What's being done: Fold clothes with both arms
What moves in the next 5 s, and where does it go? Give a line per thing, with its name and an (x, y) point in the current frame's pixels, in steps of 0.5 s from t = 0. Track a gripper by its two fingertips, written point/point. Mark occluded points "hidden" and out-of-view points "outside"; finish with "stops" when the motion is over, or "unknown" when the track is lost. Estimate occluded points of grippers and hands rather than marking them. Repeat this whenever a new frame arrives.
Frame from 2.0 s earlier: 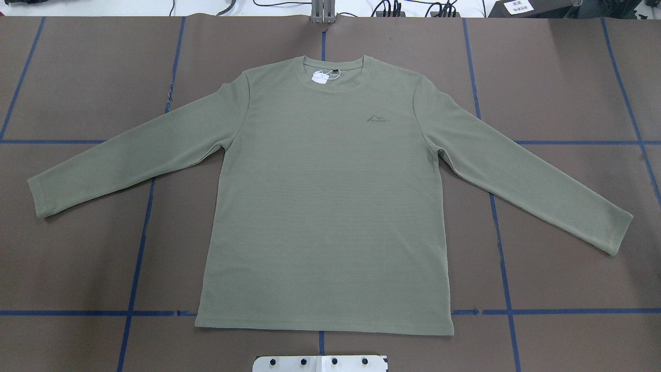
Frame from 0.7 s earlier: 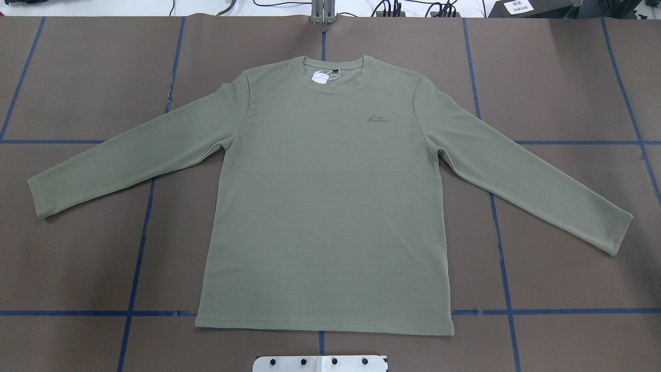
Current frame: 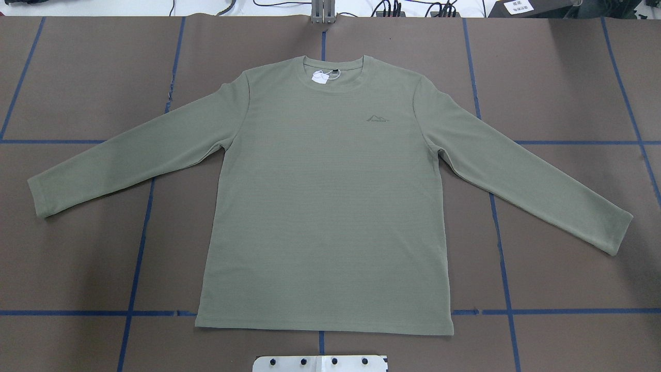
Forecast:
robot's right gripper: outside outside (634, 184)/(660, 188) (622, 211)/(647, 214) (612, 206)/(636, 209) (612, 206)/(635, 210) (610, 208)/(633, 211) (611, 211)/(633, 214) (612, 212)/(630, 214) (615, 208)/(615, 208) (607, 180)/(608, 181)

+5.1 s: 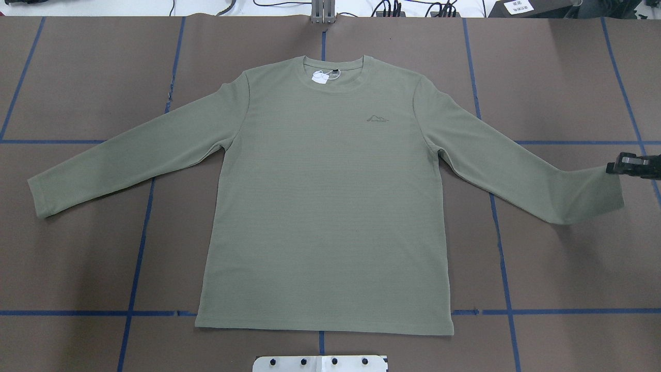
green long-sleeve shirt: (328, 195) (324, 193) (317, 192) (311, 193) (306, 194) stops
robot's right gripper: (607, 169)/(608, 169) (574, 106)/(575, 106) (480, 52)/(482, 52) (351, 27)/(352, 28) (282, 57)/(283, 57) (246, 86)/(247, 87) (251, 66)/(252, 67) (239, 59)/(251, 62) (216, 48)/(257, 60) (266, 30)/(310, 40) (438, 26)/(484, 25)

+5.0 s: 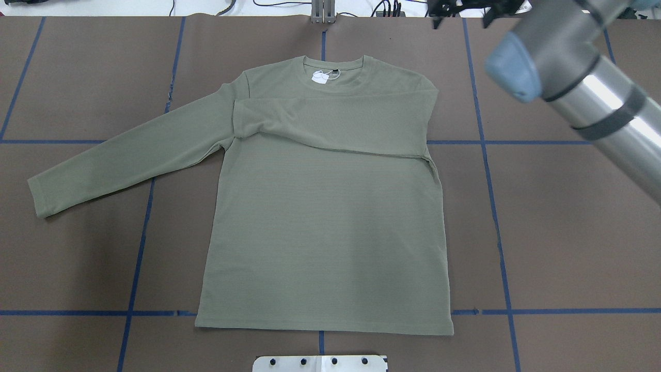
green long-sleeve shirt: (306, 195) (306, 195) (306, 195) (306, 195) (306, 195) (306, 195) (311, 195) (316, 194) (322, 195) (327, 198) (328, 199)
robot's left gripper: outside outside/(29, 184) (20, 191)/(47, 214) (27, 200)/(51, 222) (34, 205)/(51, 221) (48, 210)/(48, 210) (73, 146)/(74, 146) (145, 74)/(146, 75) (249, 42)/(250, 43) (342, 69)/(343, 69) (396, 105)/(397, 106)
robot's right gripper: (430, 26)/(476, 25) (600, 73)/(644, 66) (650, 102)/outside (654, 105)/outside (654, 104)/outside (653, 104)/outside (654, 106)/outside (657, 111)/outside stops

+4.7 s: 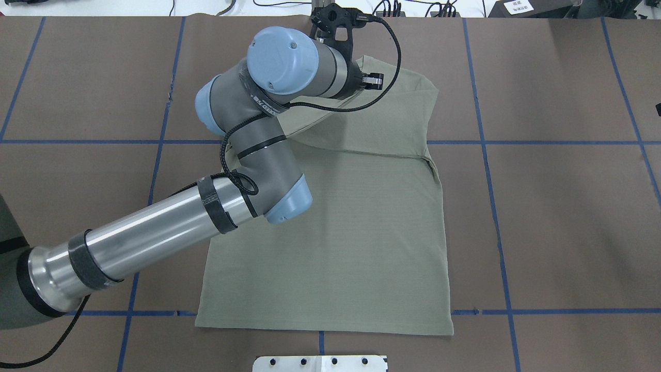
robot's left gripper: (365, 83)/(366, 83) (405, 122)/(406, 122) (398, 129)/(414, 133) (337, 102)/(373, 117) (238, 76)/(271, 97) (161, 62)/(193, 86) (145, 68)/(177, 90) (141, 72)/(174, 93) stops
robot's right gripper: (659, 111)/outside (659, 111)/outside (658, 108)/outside (621, 92)/outside (498, 92)/(537, 81) (398, 103)/(436, 92) (355, 120)/(389, 109) (360, 134)/(380, 128) (367, 145)/(386, 138) (368, 150)/(385, 144) (373, 150)/(385, 146)

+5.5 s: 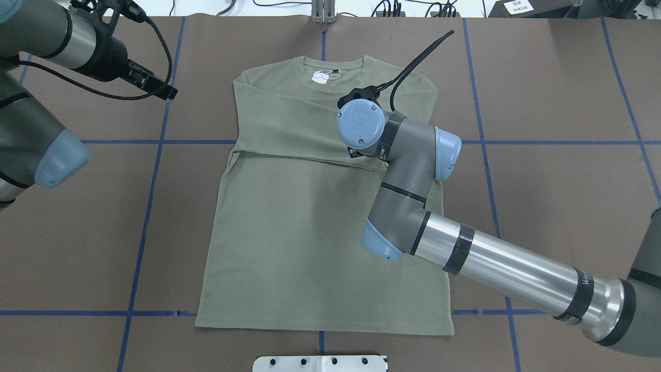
robot's left gripper: (142, 73)/(174, 94) (140, 75)/(172, 97) (140, 76)/(171, 97) (140, 77)/(172, 98) (141, 78)/(173, 98) (143, 78)/(175, 98) (143, 78)/(175, 97) (144, 76)/(175, 95) (143, 83)/(176, 100) (139, 145)/(174, 153) (169, 223)/(201, 220)
robot's right gripper: (378, 148)/(380, 147) (375, 148)/(380, 146) (374, 147)/(379, 145) (377, 145)/(377, 145) (393, 134)/(393, 134) (426, 135)/(426, 135) (430, 138)/(435, 135) (415, 136)/(443, 124) (413, 143)/(452, 132) (404, 184)/(445, 185) (416, 247)/(457, 256)

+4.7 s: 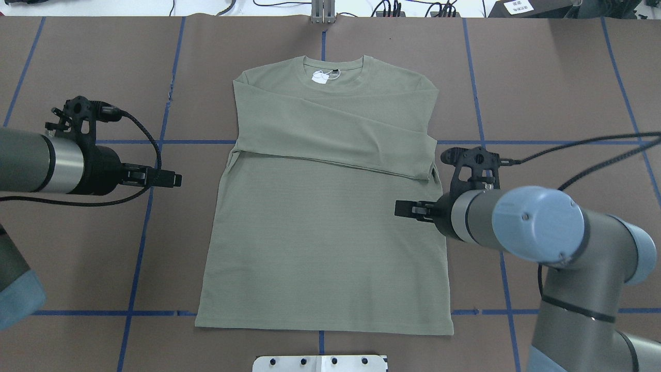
robot's left gripper: (145, 175)/(181, 180) (185, 254)/(210, 248) (189, 306)/(213, 299) (189, 319)/(213, 313) (193, 320)/(216, 314) (198, 320)/(220, 315) (198, 321)/(219, 315) (199, 321)/(218, 316) (210, 322)/(212, 321) (221, 322)/(222, 322) (225, 322)/(227, 322)
robot's right gripper: (403, 208)/(445, 213) (422, 264)/(460, 276) (427, 284)/(463, 296) (426, 287)/(463, 299) (426, 287)/(463, 299) (426, 287)/(463, 299) (426, 287)/(463, 299) (426, 288)/(464, 300) (426, 295)/(460, 307) (435, 310)/(463, 324) (437, 315)/(464, 329)

